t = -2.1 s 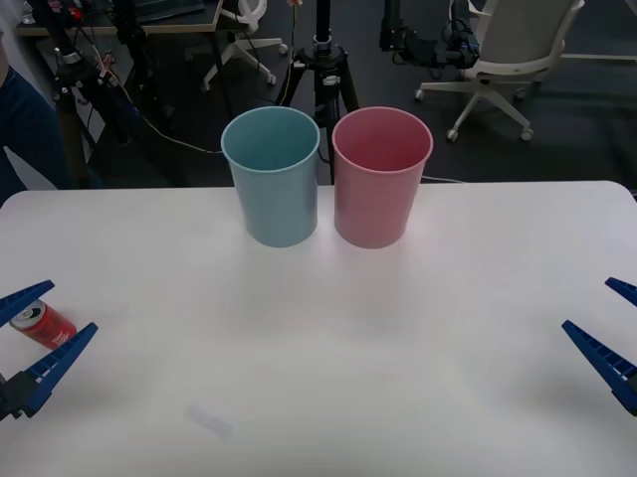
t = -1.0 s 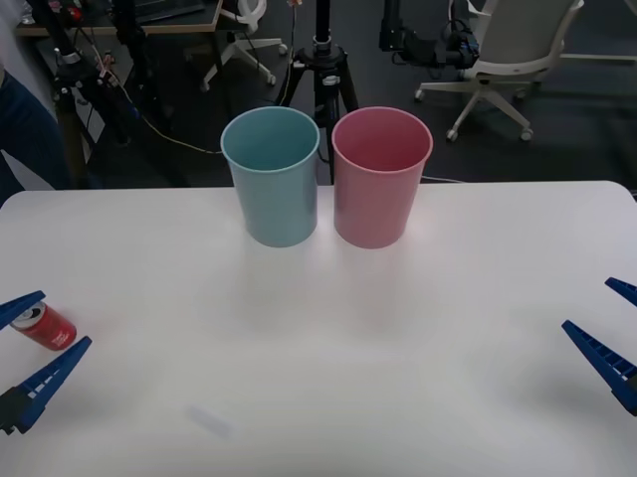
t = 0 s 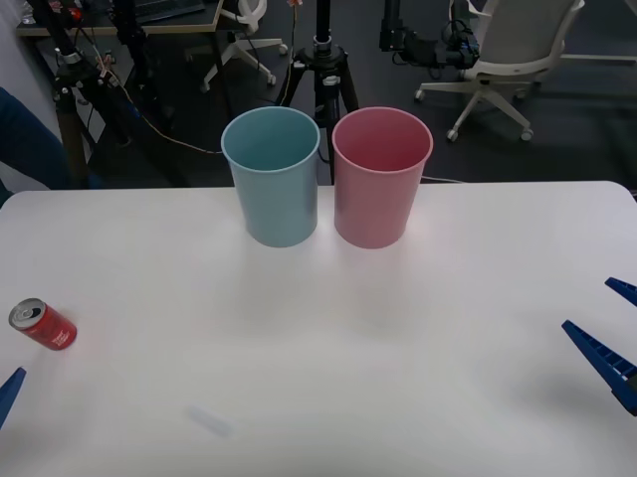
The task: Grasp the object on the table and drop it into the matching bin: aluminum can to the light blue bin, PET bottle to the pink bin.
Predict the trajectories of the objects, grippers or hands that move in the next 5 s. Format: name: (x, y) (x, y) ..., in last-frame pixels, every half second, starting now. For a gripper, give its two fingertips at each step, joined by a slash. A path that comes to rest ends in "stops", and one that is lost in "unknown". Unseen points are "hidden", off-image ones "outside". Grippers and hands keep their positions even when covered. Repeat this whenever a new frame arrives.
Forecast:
red aluminum soda can: (43, 324) (43, 324) (43, 324) (43, 324) (43, 324) (43, 324) (43, 324) (43, 324) (43, 320) (47, 316) (53, 315)
robot's left gripper: (18, 372)/outside (41, 379)/outside (39, 364)/outside (56, 345)/outside (55, 335)/outside (63, 325)/(7, 314) (73, 311)/(19, 302) (77, 302)/(24, 295) (64, 300)/(40, 297) (55, 298)/(52, 298) (61, 297)/(58, 296)

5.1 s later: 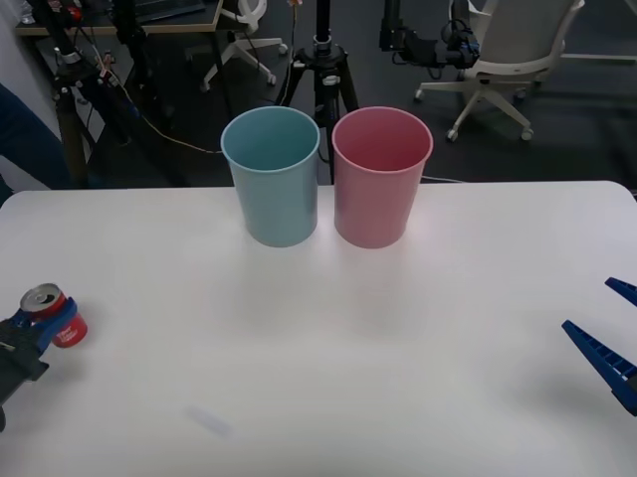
red aluminum soda can: (54, 315) (79, 294) (82, 268) (76, 200) (117, 123) (180, 94) (246, 72) (265, 74) (271, 80) (274, 85) (271, 96)
robot's left gripper: (67, 296)/(63, 295) (97, 276)/(93, 273) (102, 250)/(99, 247) (97, 182)/(94, 179) (137, 100)/(134, 97) (212, 62)/(209, 60) (270, 52)/(268, 50) (285, 57)/(282, 55) (293, 65)/(290, 63) (293, 70)/(290, 68) (286, 70)/(282, 67)

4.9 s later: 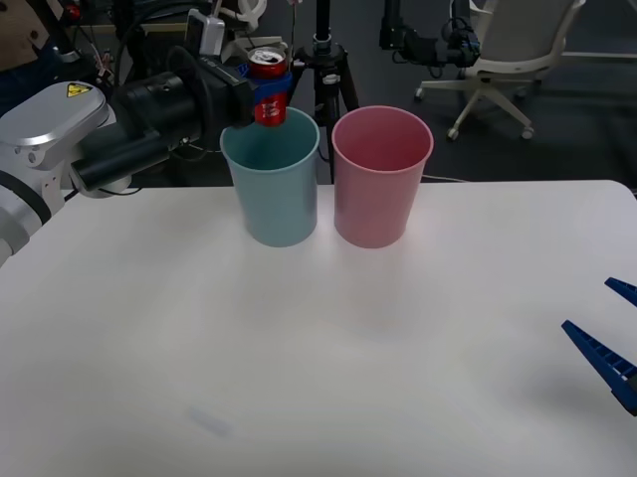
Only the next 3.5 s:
red aluminum soda can: (269, 86) (278, 121) hidden hidden hidden hidden hidden hidden
robot's left gripper: (286, 70)/(283, 68) (299, 76)/(270, 60) (309, 78)/(266, 54) (296, 71)/(256, 45) (254, 84)/(218, 56) (215, 115)/(180, 81) (172, 178)/(141, 138) (143, 243)/(108, 201)

